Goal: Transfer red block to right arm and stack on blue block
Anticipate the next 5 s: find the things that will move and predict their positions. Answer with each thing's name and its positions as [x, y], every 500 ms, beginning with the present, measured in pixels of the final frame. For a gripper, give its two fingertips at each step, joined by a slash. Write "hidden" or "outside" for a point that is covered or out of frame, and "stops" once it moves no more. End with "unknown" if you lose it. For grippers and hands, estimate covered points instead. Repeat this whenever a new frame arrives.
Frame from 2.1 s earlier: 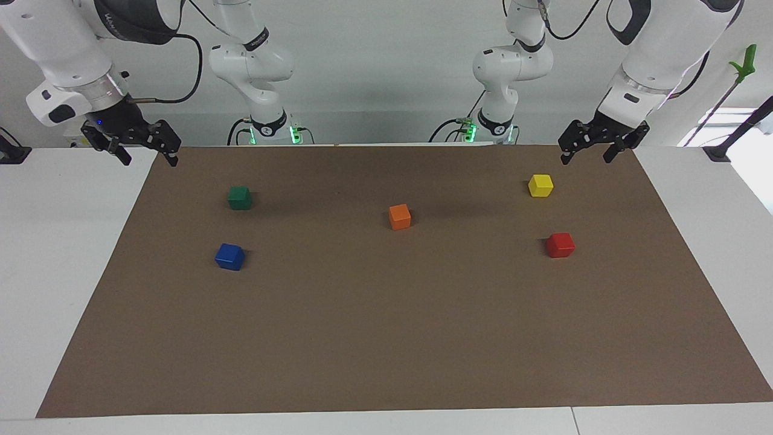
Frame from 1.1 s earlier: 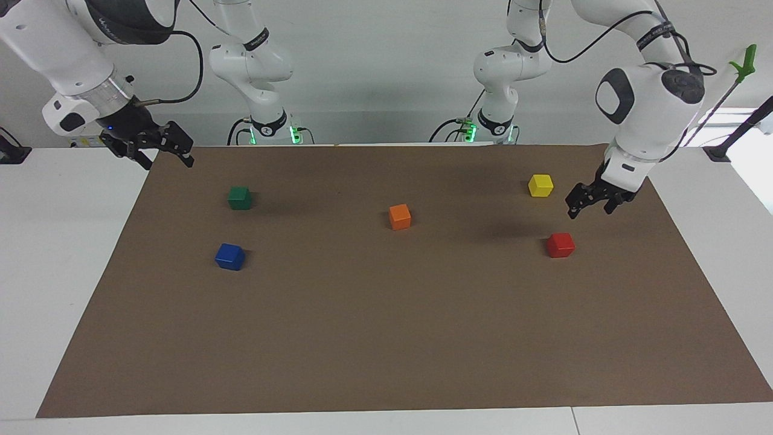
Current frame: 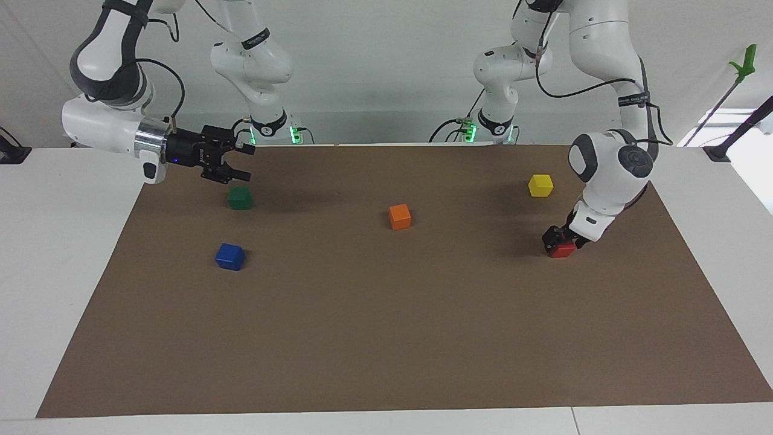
red block: [560, 245] [561, 242] [540, 213] [491, 165] [435, 136] [417, 126] [408, 132] [398, 137] stops
robot's left gripper: [551, 250]/[579, 246] [556, 250]/[572, 247] [535, 226]/[549, 218] [488, 173]/[499, 163] [436, 147]/[440, 132] [422, 141]/[418, 121] [408, 149]/[401, 130] [403, 151]/[395, 132] [405, 150]/[398, 132] [405, 150]/[398, 132] [411, 151]/[400, 121]
robot's right gripper: [251, 177]/[255, 152] [292, 159]/[277, 132] [331, 149]/[304, 127] [346, 148]/[318, 128] [369, 155]/[343, 135] [386, 163]/[362, 140] [403, 157]/[378, 134] [410, 155]/[386, 135] [412, 150]/[395, 137] stops

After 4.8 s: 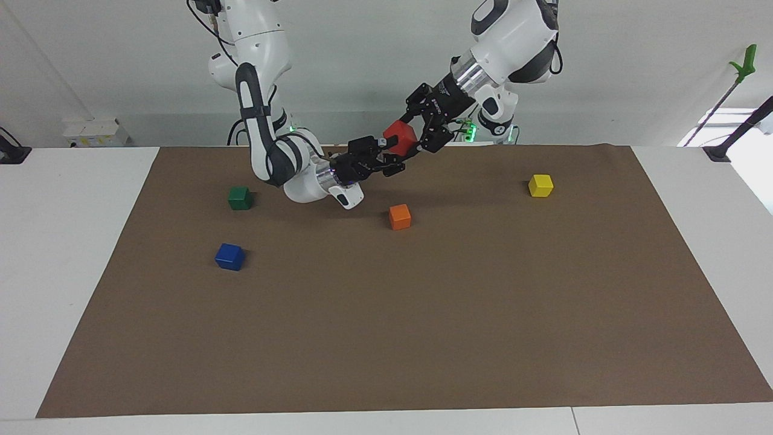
red block: [400, 139] [401, 141] [370, 131] [308, 130] [244, 146] [210, 177] [213, 210] [220, 225] [220, 234] [221, 243] [221, 245]
robot's left gripper: [409, 153]/[398, 126] [420, 147]/[411, 117] [459, 159]/[454, 131] [522, 172]/[519, 148] [559, 166]/[567, 144] [572, 160]/[599, 147] [579, 168]/[615, 158] [576, 161]/[614, 155] [570, 172]/[609, 168] [567, 173]/[606, 170] [564, 174]/[603, 171]
robot's right gripper: [413, 150]/[398, 139] [413, 152]/[400, 141] [382, 147]/[375, 133] [310, 146]/[318, 132] [230, 158]/[251, 151] [193, 185]/[217, 183] [203, 225]/[227, 224] [209, 235]/[233, 232] [208, 245]/[231, 244] [207, 255]/[229, 255] [208, 255]/[229, 257]

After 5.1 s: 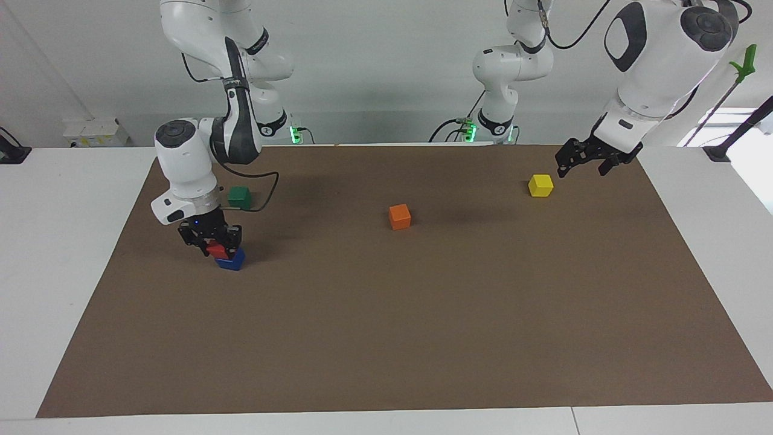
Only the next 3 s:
robot's right gripper: [208, 255]/[229, 257] [203, 253]/[233, 257] [195, 249]/[230, 253] [154, 217]/[197, 220] [147, 169]/[192, 171] [156, 155]/[199, 156] [147, 158]/[190, 159]

